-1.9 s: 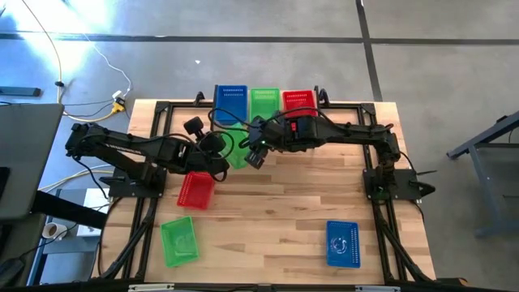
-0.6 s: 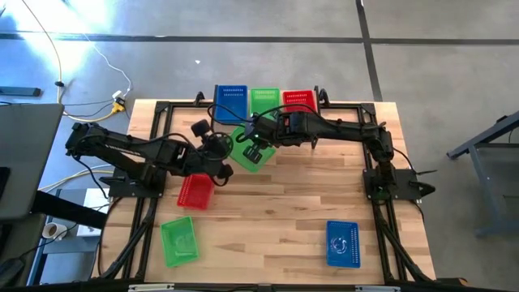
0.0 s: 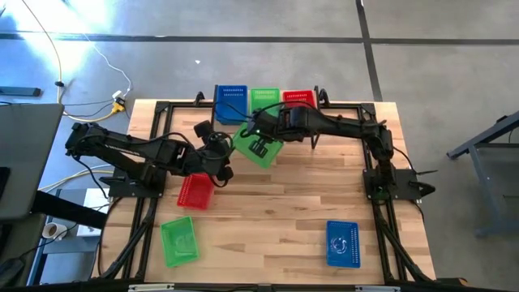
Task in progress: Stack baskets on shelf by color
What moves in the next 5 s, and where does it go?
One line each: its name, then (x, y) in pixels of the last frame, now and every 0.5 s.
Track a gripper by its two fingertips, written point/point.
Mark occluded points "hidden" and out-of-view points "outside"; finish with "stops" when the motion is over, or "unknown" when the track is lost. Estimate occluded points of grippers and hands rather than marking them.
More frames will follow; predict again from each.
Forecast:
green plastic basket: (258, 145) (260, 132) (261, 112) (262, 91) (264, 98) (264, 100) (265, 101) (265, 102) (265, 104) stops
robot's left gripper: (230, 136)/(234, 146) (217, 130)/(222, 141) (202, 130)/(207, 140) (199, 131)/(204, 141) (199, 132)/(204, 142) (199, 132)/(204, 142) (199, 132)/(204, 142) (199, 133)/(204, 143) (199, 133)/(203, 143) (199, 133)/(203, 143) (201, 140)/(204, 151)
robot's right gripper: (263, 129)/(263, 129) (267, 118)/(267, 118) (262, 99)/(262, 99) (272, 91)/(272, 91) (276, 98)/(276, 98) (275, 101)/(275, 101) (276, 101)/(276, 101) (277, 102)/(277, 102) (274, 101)/(278, 102) (285, 95)/(289, 95) (285, 116)/(289, 114)

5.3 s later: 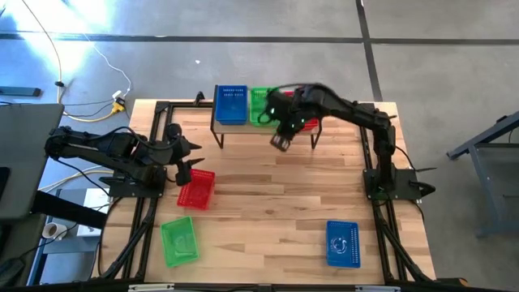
red plastic basket: (196, 190) (196, 190) (196, 190) (196, 190) (196, 190) (196, 190) (196, 189) (198, 186) (204, 180) (211, 174) (217, 166)
robot's left gripper: (202, 148)/(204, 158) (196, 151)/(200, 159) (184, 158)/(191, 164) (182, 165)/(190, 172) (179, 173)/(187, 179) (181, 180)/(189, 185) (183, 182)/(189, 185) (190, 175)/(190, 175) (196, 168)/(197, 168) (203, 162)/(203, 162) (207, 154)/(207, 154)
robot's right gripper: (282, 134)/(285, 130) (290, 156)/(292, 152) (290, 167)/(291, 163) (291, 165)/(292, 161) (297, 153)/(299, 149) (299, 147)/(301, 143) (299, 148)/(301, 144) (282, 156)/(285, 152) (275, 160)/(278, 156) (272, 162)/(274, 159) (262, 162)/(269, 154)

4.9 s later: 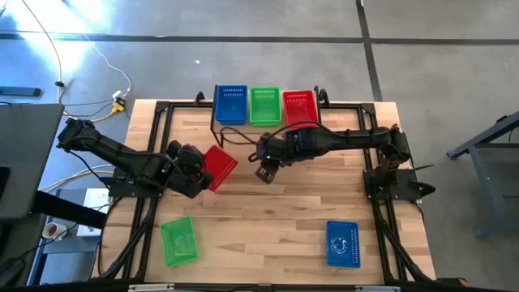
red plastic basket: (216, 168) (221, 161) (226, 153) (230, 147) (233, 147) (235, 145) (242, 142) (254, 134) (274, 109) (293, 87) (306, 86)
robot's left gripper: (206, 156)/(206, 156) (210, 149)/(210, 149) (214, 143)/(214, 143) (216, 140)/(216, 140) (220, 140)/(220, 140) (221, 141)/(222, 142) (220, 140)/(226, 147) (222, 141)/(229, 152) (221, 144)/(229, 154) (224, 150)/(230, 161) (224, 149)/(230, 160)
robot's right gripper: (264, 162)/(270, 155) (260, 162)/(267, 156) (249, 164)/(257, 158) (241, 154)/(253, 148) (243, 149)/(253, 144) (249, 143)/(250, 142) (251, 138)/(251, 138) (267, 127)/(267, 127) (287, 98)/(287, 98) (306, 77)/(306, 77) (318, 79)/(318, 79)

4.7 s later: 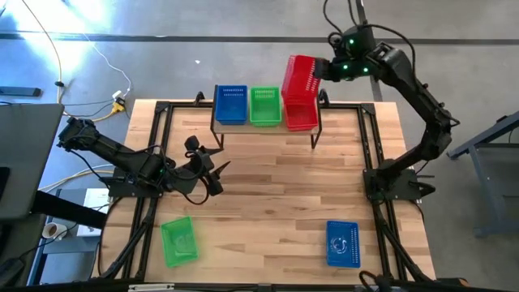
red plastic basket: (301, 79) (309, 90) (306, 99) (315, 91) (309, 98) (304, 101) stops
robot's right gripper: (313, 74)/(313, 74) (319, 86)/(319, 86) (315, 95)/(315, 95) (324, 86)/(324, 86) (317, 95)/(317, 95) (312, 97)/(312, 97) (315, 95)/(315, 95) (316, 94)/(316, 94) (315, 94)/(315, 94) (313, 93)/(318, 93) (318, 91)/(323, 90)

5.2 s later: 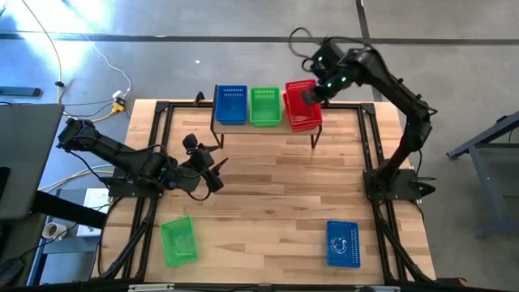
red plastic basket: (303, 103) (304, 104) (304, 104) (302, 102) (300, 97) (299, 95) (298, 92) (298, 88) (298, 84) (298, 90) (295, 98)
robot's right gripper: (310, 99)/(315, 97) (295, 113)/(300, 111) (289, 113)/(293, 111) (288, 115)/(292, 114) (289, 113)/(289, 113) (289, 111)/(289, 111) (292, 106)/(292, 106) (294, 104)/(294, 104) (296, 98)/(296, 98) (300, 103)/(300, 103) (300, 110)/(300, 110)

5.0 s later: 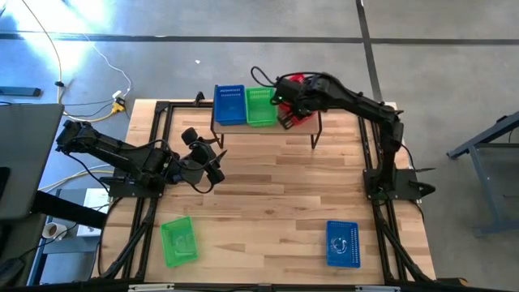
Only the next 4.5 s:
red plastic basket: (295, 98) (296, 99) (296, 101) (297, 102) (298, 103) (298, 103) (298, 103) (297, 103) (295, 108) (292, 110)
robot's right gripper: (299, 110)/(299, 110) (298, 112)/(298, 112) (297, 112)/(300, 110) (295, 105)/(299, 103) (306, 90)/(309, 87) (316, 83)/(320, 81) (322, 89)/(326, 87) (323, 99)/(327, 97) (314, 108)/(318, 105) (312, 110)/(315, 108)

